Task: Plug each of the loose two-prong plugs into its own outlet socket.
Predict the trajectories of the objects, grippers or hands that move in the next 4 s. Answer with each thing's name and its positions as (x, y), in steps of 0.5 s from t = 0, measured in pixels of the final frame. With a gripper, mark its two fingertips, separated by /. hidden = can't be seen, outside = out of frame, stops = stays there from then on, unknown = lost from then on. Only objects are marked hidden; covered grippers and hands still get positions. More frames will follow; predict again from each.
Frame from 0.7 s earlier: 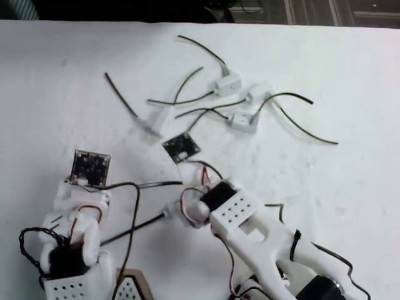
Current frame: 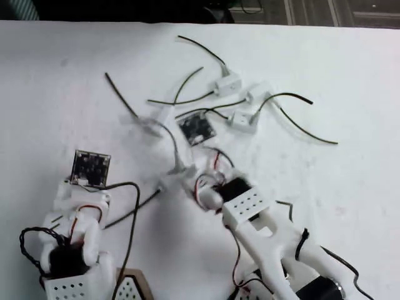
white plug and socket pair with black wires: (176, 178) (171, 172) (166, 167) stops
left gripper: (80, 189)/(89, 191) (81, 189)/(90, 190) (81, 189)/(90, 190) (81, 189)/(91, 190) (94, 187)/(104, 190) (106, 193)/(115, 196) (111, 202)/(119, 205) stops
right gripper: (178, 187)/(193, 171) (205, 176)/(223, 164) (233, 164)/(252, 157) (249, 172)/(270, 169) (252, 185)/(271, 186) (252, 201)/(268, 201) (252, 206)/(267, 205) stops

